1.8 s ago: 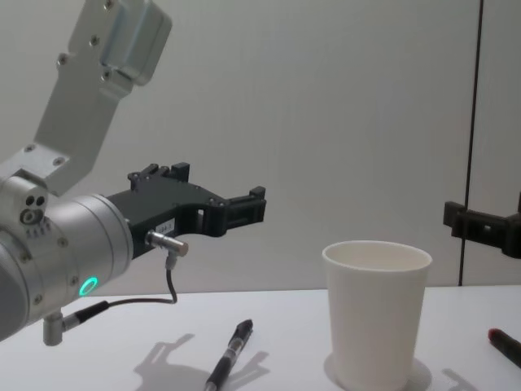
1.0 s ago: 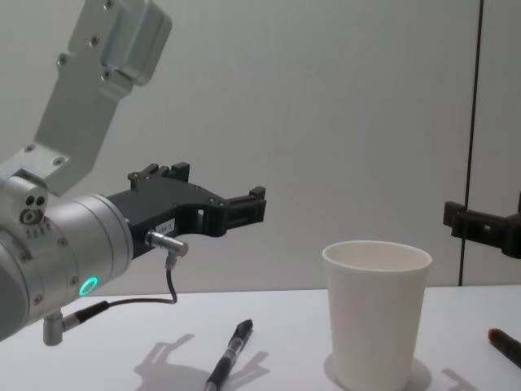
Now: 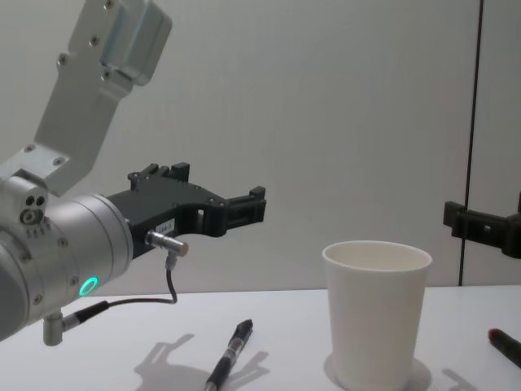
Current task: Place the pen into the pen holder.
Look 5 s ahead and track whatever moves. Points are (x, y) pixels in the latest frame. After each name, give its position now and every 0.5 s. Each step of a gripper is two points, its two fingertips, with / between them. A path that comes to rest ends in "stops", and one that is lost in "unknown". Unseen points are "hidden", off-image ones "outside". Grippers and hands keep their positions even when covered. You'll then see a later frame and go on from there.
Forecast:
right gripper: (450, 214)/(519, 204) (457, 217)/(519, 207) (464, 220)/(519, 210) (490, 239)/(519, 230) (512, 264)/(519, 256) (515, 281)/(519, 272) (506, 296)/(519, 287) (488, 313)/(519, 302) (475, 326)/(519, 315) (466, 340)/(519, 329) (466, 348)/(519, 336)

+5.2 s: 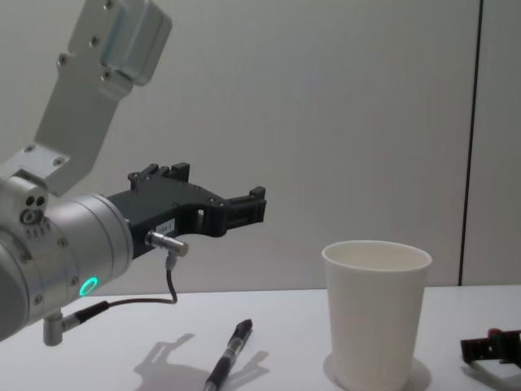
black marker with red ends: (518, 355) (517, 356) (514, 359) (514, 356) (514, 353) (515, 340) (517, 280) (519, 206) (519, 130) hidden hidden
right gripper: (466, 351)/(519, 339) (480, 349)/(519, 341) (491, 348)/(510, 343) (491, 345)/(510, 340) (490, 342)/(510, 337) (490, 328)/(510, 323) (491, 266)/(510, 261) (503, 194)/(518, 189) (518, 130)/(519, 125) outside outside

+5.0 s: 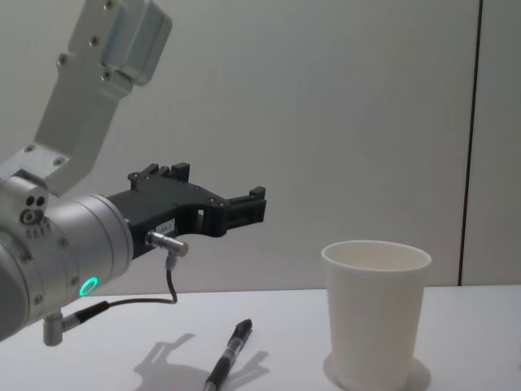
black marker with red ends: hidden hidden hidden (391, 39) (395, 52) (383, 74) (371, 97) (370, 124) (366, 149) (364, 166) (363, 179)
right gripper: outside (508, 4)/(510, 0) (443, 2)/(453, 0) (379, 0)/(396, 0) (375, 4)/(393, 3) (358, 27)/(376, 22) (342, 58)/(361, 51) (339, 86)/(358, 78) (334, 109)/(353, 102) (331, 126)/(350, 119) (330, 139)/(349, 132)

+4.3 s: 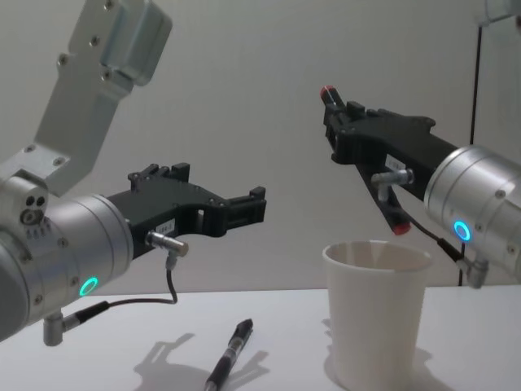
black marker with red ends: (364, 160) (363, 174) (362, 187) (361, 200) (351, 246) (342, 282) stops
left gripper: (182, 175)/(259, 202) (182, 175)/(259, 202) (182, 175)/(259, 202) (182, 175)/(259, 202) (182, 175)/(259, 202) (182, 175)/(259, 202) (182, 175)/(259, 202) (182, 175)/(259, 202) (182, 176)/(259, 203) (181, 178)/(257, 206) (181, 218)/(258, 242)
right gripper: (331, 121)/(351, 113) (330, 134)/(350, 127) (329, 147)/(349, 140) (328, 160)/(348, 153) (314, 164)/(362, 155) (310, 160)/(381, 150) (369, 135)/(441, 127) (450, 121)/(517, 116) outside outside outside

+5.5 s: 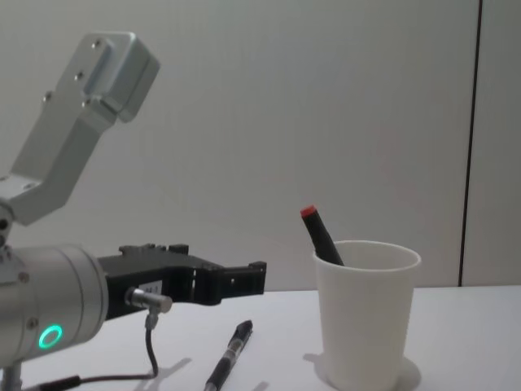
left gripper: (180, 257)/(259, 276) (159, 279)/(243, 291) (162, 301)/(244, 320) (163, 323)/(244, 347) (162, 339)/(243, 363) (162, 350)/(243, 374) (163, 356)/(244, 379) (164, 358)/(244, 380) (171, 361)/(243, 380) (177, 363)/(239, 379) (180, 364)/(234, 379)

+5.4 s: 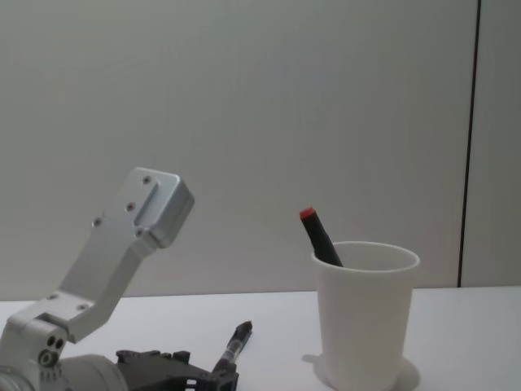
black ballpoint pen: (227, 359) (224, 359) (219, 358) (219, 358) (219, 358) (219, 358) (219, 358) (212, 349) (196, 314) (178, 259) (167, 226)
left gripper: (182, 364)/(231, 378) (187, 366)/(225, 376) (196, 369)/(212, 375) (196, 369)/(212, 375) (196, 369)/(212, 375) (196, 369)/(212, 375) (196, 369)/(212, 375) (190, 361)/(205, 366) (172, 326)/(188, 332) (154, 273)/(170, 278) (142, 241)/(159, 245)

